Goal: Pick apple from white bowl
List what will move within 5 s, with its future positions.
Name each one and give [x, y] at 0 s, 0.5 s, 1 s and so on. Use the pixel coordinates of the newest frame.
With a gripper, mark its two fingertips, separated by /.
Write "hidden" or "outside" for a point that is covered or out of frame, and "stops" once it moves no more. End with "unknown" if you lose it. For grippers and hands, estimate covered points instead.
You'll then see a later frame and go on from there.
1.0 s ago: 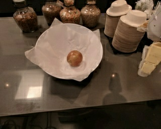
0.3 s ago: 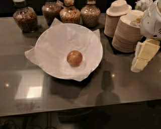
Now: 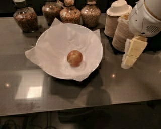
robot gripper: [125, 67]/[118, 20] [123, 66]/[117, 20] [109, 66]/[105, 23] [97, 65]/[91, 27] [89, 63]/[85, 31] [84, 61]/[79, 36] [78, 62]/[74, 40] [77, 65]/[72, 43] [76, 68]/[71, 46] [77, 69]/[71, 49] [77, 69]/[72, 51]

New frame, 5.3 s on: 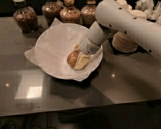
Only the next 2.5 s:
red apple: [75, 60] [75, 60] [74, 58] [78, 52] [82, 45] [84, 41]
robot gripper: [76, 69]/[72, 52] [76, 69]/[72, 52] [75, 68]/[71, 51] [79, 62]/[74, 44] [83, 56]/[77, 37] [86, 52]/[80, 32]

